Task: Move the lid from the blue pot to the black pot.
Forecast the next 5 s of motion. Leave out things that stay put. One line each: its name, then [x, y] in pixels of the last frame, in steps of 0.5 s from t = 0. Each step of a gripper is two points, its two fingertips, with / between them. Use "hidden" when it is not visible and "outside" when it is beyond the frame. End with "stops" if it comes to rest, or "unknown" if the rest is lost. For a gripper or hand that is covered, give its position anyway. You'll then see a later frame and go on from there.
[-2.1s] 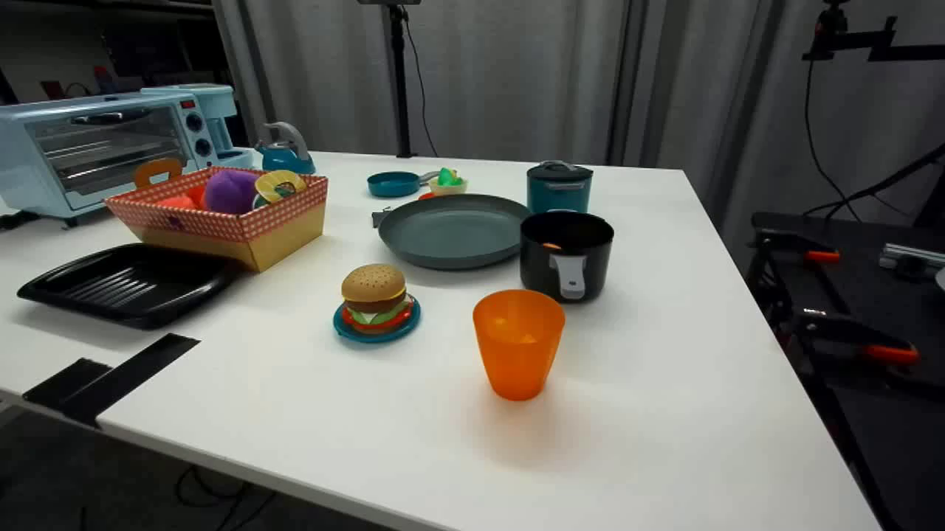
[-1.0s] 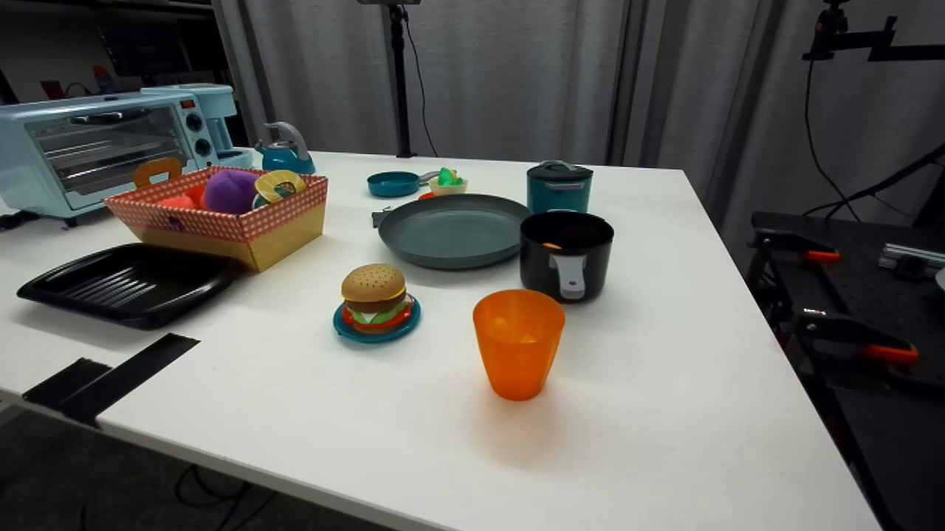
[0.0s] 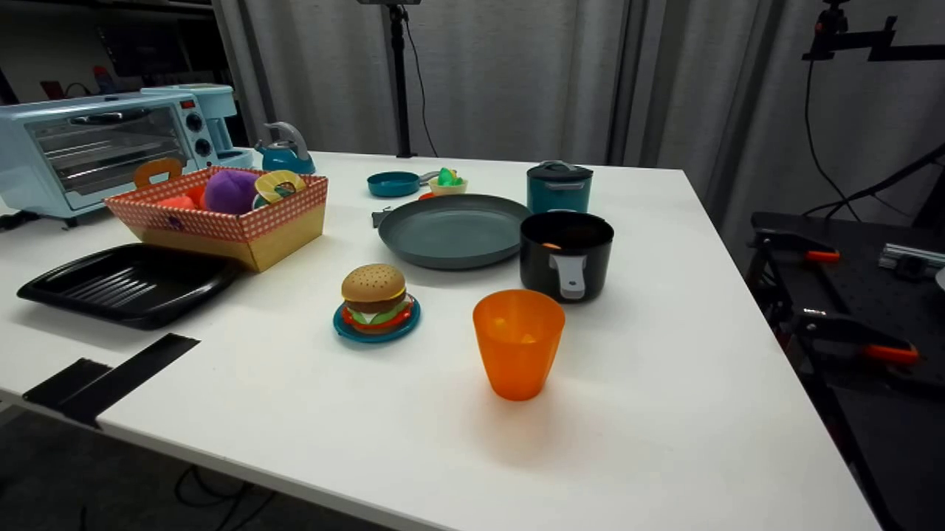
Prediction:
gripper: outside outside outside outside outside [722, 6]/[723, 2] [673, 84]/[665, 93] [634, 122]/[622, 137] [599, 119]/[583, 134] [591, 118]/[573, 133] [598, 128]/[579, 144]

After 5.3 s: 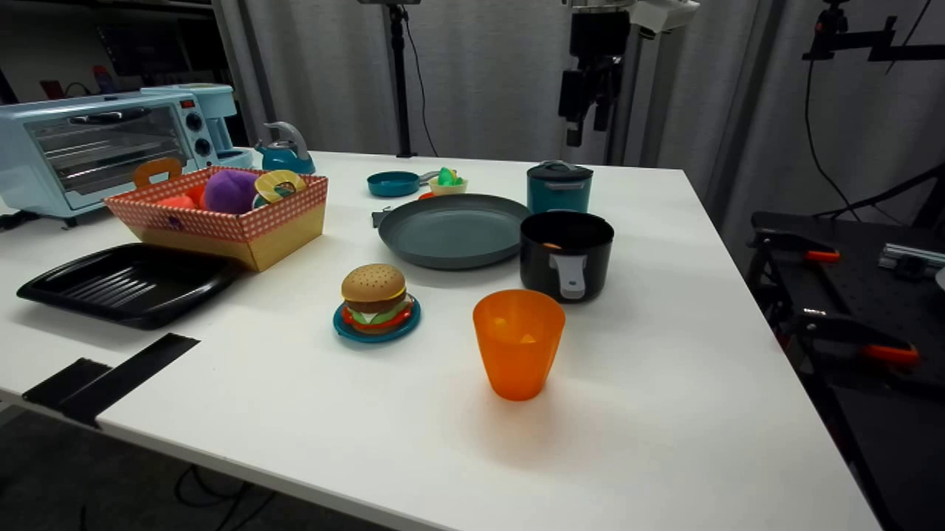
dark translucent pot lid: [560, 171] [560, 171] [560, 171] [560, 171] [559, 163] [559, 147] [558, 132] [579, 146] [612, 180] [615, 200] [596, 211]
gripper: [600, 131]/[575, 146] [591, 131]/[561, 146] [584, 146]/[554, 161] [569, 160]/[547, 172] [555, 164]/[550, 167] [553, 161]/[548, 164] [540, 122]/[535, 124] [578, 141]/[574, 144] [609, 184]/[607, 188] [583, 192]/[582, 197] [574, 204]/[574, 208]

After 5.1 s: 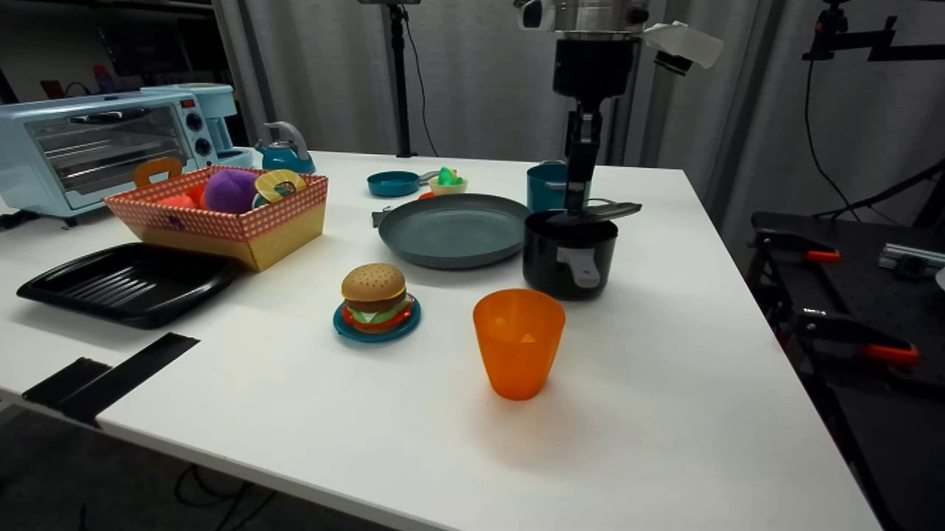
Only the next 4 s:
dark translucent pot lid: [594, 212] [584, 212] [579, 226] [573, 234] stops
gripper: [573, 204]/[573, 209] [563, 201]/[564, 205] [558, 196]/[558, 202] [559, 184]/[560, 206] [564, 178]/[565, 204] [600, 128]/[606, 143] [621, 42]/[629, 42] [654, 9]/outside [653, 14]/[661, 6]

